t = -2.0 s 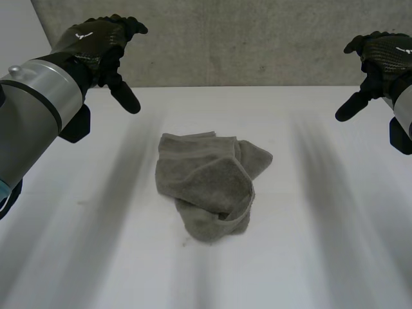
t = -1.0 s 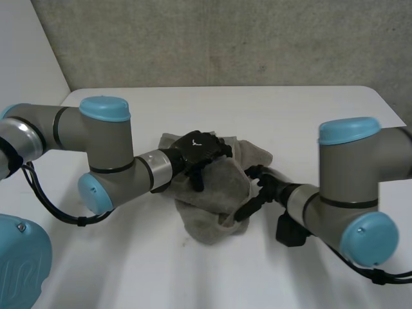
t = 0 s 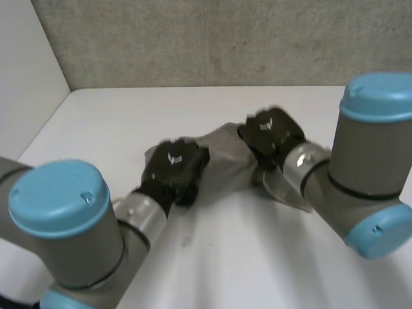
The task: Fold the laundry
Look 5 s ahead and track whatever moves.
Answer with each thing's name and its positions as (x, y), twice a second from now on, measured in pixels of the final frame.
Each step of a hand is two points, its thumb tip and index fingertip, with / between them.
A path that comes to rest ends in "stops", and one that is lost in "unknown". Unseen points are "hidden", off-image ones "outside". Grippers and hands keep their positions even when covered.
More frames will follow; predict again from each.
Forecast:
gray towel: (227, 165) (234, 182) (236, 184) (236, 183) (235, 173) (230, 129) (233, 109) (232, 142) (229, 165) stops
left robot hand: (187, 202)/(206, 158) (185, 178)/(214, 124) (203, 211)/(244, 173) (208, 197)/(236, 171) (207, 172)/(224, 155) (183, 97)/(194, 79) (156, 114)/(168, 91) (151, 193)/(170, 156) (150, 208)/(178, 160) (140, 228)/(168, 189) (130, 224)/(148, 190)
right robot hand: (264, 167)/(242, 134) (286, 244)/(263, 209) (298, 256)/(272, 218) (300, 251)/(274, 212) (302, 224)/(277, 188) (300, 111)/(283, 86) (285, 123)/(263, 97) (277, 199)/(250, 170) (279, 223)/(251, 193) (273, 215)/(251, 184) (271, 217)/(250, 185)

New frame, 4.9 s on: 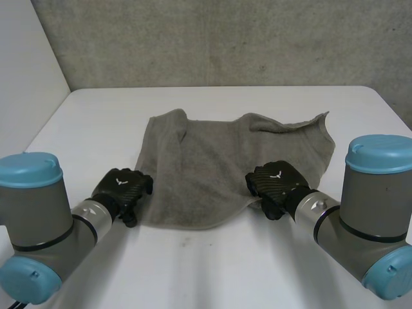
gray towel: (228, 165) (228, 165) (228, 164) (228, 162) (223, 154) (218, 116) (211, 70) (210, 89) (217, 154) (211, 159) (211, 160)
left robot hand: (131, 224)/(150, 190) (124, 222)/(140, 189) (126, 205)/(138, 185) (124, 204)/(136, 184) (111, 178)/(123, 162) (98, 97)/(109, 83) (90, 47)/(101, 33) (94, 119)/(103, 103) (91, 178)/(99, 164) (62, 163)/(69, 150) (66, 167)/(73, 153)
right robot hand: (271, 217)/(250, 185) (270, 218)/(249, 185) (270, 220)/(248, 187) (271, 217)/(250, 184) (296, 195)/(273, 163) (310, 110)/(293, 83) (310, 54)/(296, 27) (301, 128)/(285, 93) (305, 201)/(295, 161) (315, 205)/(305, 169) (304, 205)/(294, 176)

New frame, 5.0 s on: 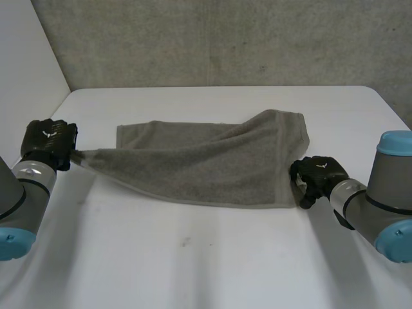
gray towel: (211, 160) (211, 160) (211, 159) (220, 165) (229, 172) (238, 178) (237, 177) (235, 175) (234, 174) (242, 178) (251, 182)
left robot hand: (66, 167)/(73, 153) (67, 169)/(74, 154) (70, 170)/(77, 156) (86, 164)/(94, 151) (102, 159)/(111, 145) (118, 153)/(127, 140) (115, 164)/(126, 137) (112, 174)/(124, 133) (109, 184)/(122, 130) (132, 178)/(147, 121) (155, 172)/(172, 111)
right robot hand: (304, 205)/(294, 176) (299, 204)/(291, 180) (300, 189)/(293, 173) (316, 181)/(307, 163) (333, 172)/(321, 153) (350, 164)/(335, 143) (351, 178)/(338, 152) (352, 192)/(341, 161) (353, 207)/(344, 169) (332, 201)/(320, 158) (311, 195)/(296, 146)

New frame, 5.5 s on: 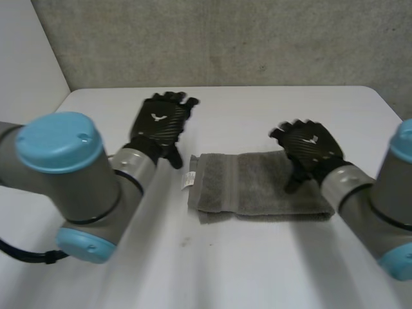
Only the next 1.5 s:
gray towel: (260, 186) (248, 187) (236, 188) (224, 189)
left robot hand: (178, 165)/(196, 102) (184, 172)/(201, 109) (191, 178)/(206, 117) (197, 185)/(210, 124)
right robot hand: (289, 189)/(272, 135) (276, 188)/(260, 133) (263, 188)/(247, 132) (250, 187)/(235, 131)

